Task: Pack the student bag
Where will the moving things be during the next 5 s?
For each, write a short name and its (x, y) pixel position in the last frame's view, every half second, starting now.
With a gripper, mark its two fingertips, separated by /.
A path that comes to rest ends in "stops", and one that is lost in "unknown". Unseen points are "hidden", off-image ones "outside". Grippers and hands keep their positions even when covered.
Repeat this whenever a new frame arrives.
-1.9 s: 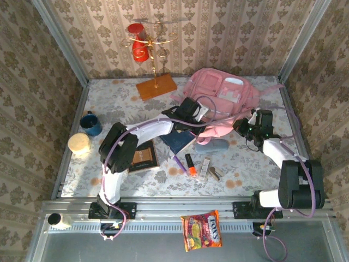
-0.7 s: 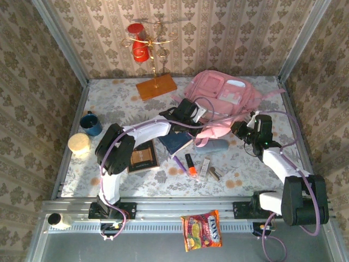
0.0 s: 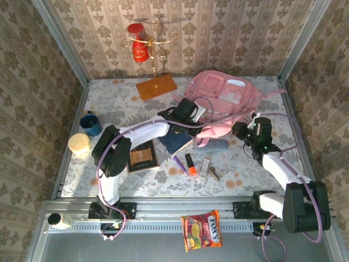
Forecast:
pink backpack: (221, 104) (215, 105) (215, 106) (212, 105) (208, 106) (210, 106) (211, 108) (214, 108) (215, 109) stops
dark blue book: (173, 135) (161, 130) (162, 130) (161, 130) (160, 132) (158, 133) (155, 132) stops
brown and black book: (142, 153) (140, 153) (140, 153) (139, 154) (137, 155) (136, 155) stops
robot's left gripper: (200, 127)/(200, 127) (192, 127)/(192, 127) (195, 127)/(195, 127) (193, 130)/(193, 130) (197, 132)/(197, 132) (194, 132)/(194, 132) (174, 127)/(174, 127) (185, 125)/(185, 125) (181, 126)/(181, 126) (169, 122)/(169, 122) (176, 117)/(176, 117)
robot's right gripper: (235, 125)/(235, 125) (233, 123)/(233, 123) (216, 110)/(228, 112) (215, 119)/(222, 122) (216, 118)/(216, 118) (220, 117)/(220, 118) (224, 118)/(225, 119) (191, 130)/(204, 124) (193, 133)/(194, 132) (198, 137)/(199, 137) (208, 129)/(211, 128)

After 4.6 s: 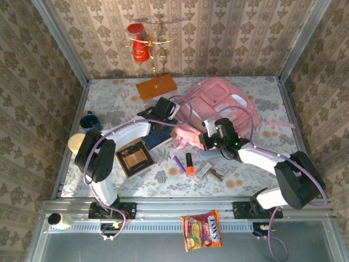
pink backpack: (215, 111) (217, 111) (218, 111) (221, 111) (228, 110) (231, 111) (232, 111) (232, 112) (231, 113) stops
robot's left gripper: (169, 121)/(169, 121) (180, 118)/(180, 118) (190, 126)/(190, 126) (179, 120)/(179, 120) (168, 118)/(168, 118) (182, 117)/(188, 120) (189, 118)/(194, 122) (194, 120)/(196, 122) (192, 122)/(192, 123) (191, 122)/(191, 122) (199, 126)/(199, 126)
robot's right gripper: (201, 136)/(201, 136) (208, 127)/(215, 125) (199, 131)/(210, 126) (207, 130)/(207, 130) (217, 127)/(218, 127) (216, 128)/(217, 128) (216, 129)/(217, 129) (216, 130)/(217, 129) (218, 130)/(218, 129) (219, 127)/(223, 127) (212, 131)/(223, 128)

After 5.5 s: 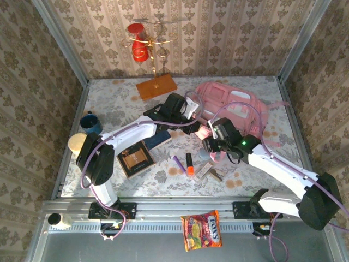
pink backpack: (230, 115) (227, 113) (220, 111) (213, 110) (208, 110) (208, 110) (209, 110) (208, 110) (206, 109) stops
robot's left gripper: (200, 126)/(200, 126) (195, 123)/(195, 123) (180, 113)/(181, 113) (166, 107)/(170, 109) (165, 107)/(176, 113) (178, 114)/(187, 124) (183, 116)/(183, 116) (184, 100)/(184, 100) (183, 93)/(183, 93) (165, 93)/(172, 97) (126, 118)/(140, 115)
robot's right gripper: (206, 142)/(217, 138) (216, 136)/(217, 136) (226, 131)/(227, 131) (217, 132)/(218, 132) (196, 134)/(197, 134) (195, 135)/(195, 134) (194, 133)/(195, 133) (179, 126)/(187, 123) (194, 115)/(208, 107) (195, 118)/(210, 111) (153, 130)/(165, 123)

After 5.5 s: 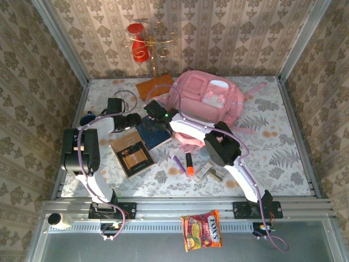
dark blue book: (153, 132) (153, 132) (155, 127) (156, 102) (155, 108) (152, 121) (151, 122) (151, 123) (152, 124) (153, 124) (158, 126)
robot's left gripper: (129, 124)/(139, 120) (133, 126)/(140, 123) (133, 123)/(142, 118) (134, 108)/(143, 102) (151, 104)/(151, 104) (147, 117)/(148, 117) (146, 119)/(147, 119) (147, 120)/(149, 120) (148, 121)/(149, 120) (148, 121)/(149, 120) (155, 122)/(156, 122)
robot's right gripper: (150, 126)/(163, 120) (152, 125)/(161, 122) (157, 114)/(157, 114) (164, 91)/(165, 91) (172, 99)/(177, 100) (191, 118)/(204, 111) (185, 119)/(196, 108) (186, 126)/(198, 115) (188, 125)/(192, 121) (193, 113)/(194, 112) (196, 99)/(196, 99)

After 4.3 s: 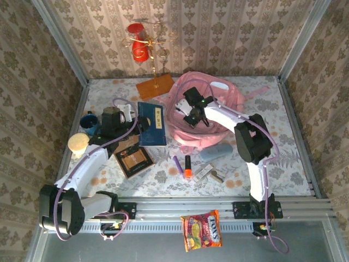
dark blue book: (152, 124) (153, 124) (168, 124) (190, 110) (196, 106) hidden hidden hidden hidden hidden hidden
brown and black book: (132, 156) (132, 156) (132, 156) (132, 156) (132, 156) (132, 156) (132, 156) (133, 155) (133, 153) (140, 150) (149, 141)
robot's left gripper: (148, 121)/(149, 120) (149, 121)/(151, 121) (163, 121)/(165, 121) (185, 104)/(186, 103) (192, 104)/(196, 99) (155, 123)/(163, 117) (105, 155)/(120, 144) (114, 161)/(124, 151) (119, 158)/(125, 152) (127, 148)/(128, 146) (139, 134)/(140, 133)
robot's right gripper: (191, 120)/(191, 120) (194, 108)/(194, 108) (197, 88)/(198, 88) (192, 84)/(193, 84) (191, 84)/(191, 84) (194, 89)/(194, 89) (177, 105)/(189, 98) (142, 146)/(154, 142) (142, 152)/(148, 151) (145, 149)/(155, 148) (154, 138)/(162, 141)

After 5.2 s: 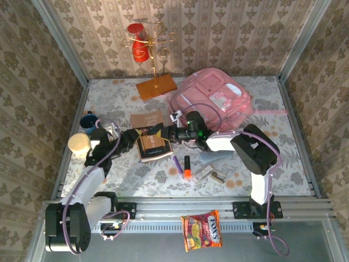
pink backpack: (209, 104) (209, 104) (209, 104) (209, 104) (209, 104) (209, 104) (210, 105) (212, 105) (207, 107) (199, 111) (196, 112)
brown and black book: (152, 136) (154, 127) (157, 119) (156, 118) (159, 119) (153, 123) (149, 128) (151, 132) (164, 126) (185, 113) (196, 109)
robot's left gripper: (139, 134)/(141, 132) (141, 130)/(144, 122) (137, 125)/(143, 120) (147, 122)/(150, 118) (152, 118)/(152, 117) (144, 125)/(145, 124) (139, 130)/(141, 130) (140, 132)/(141, 131) (157, 126)/(158, 125) (177, 109)/(179, 108) (175, 113)/(181, 107)
robot's right gripper: (157, 135)/(158, 136) (164, 118)/(165, 119) (167, 119)/(168, 120) (159, 119)/(160, 119) (167, 116)/(168, 117) (189, 110)/(202, 108) (184, 114)/(196, 107) (192, 107)/(192, 107) (195, 84)/(195, 84) (189, 88)/(190, 88) (188, 87)/(189, 87)

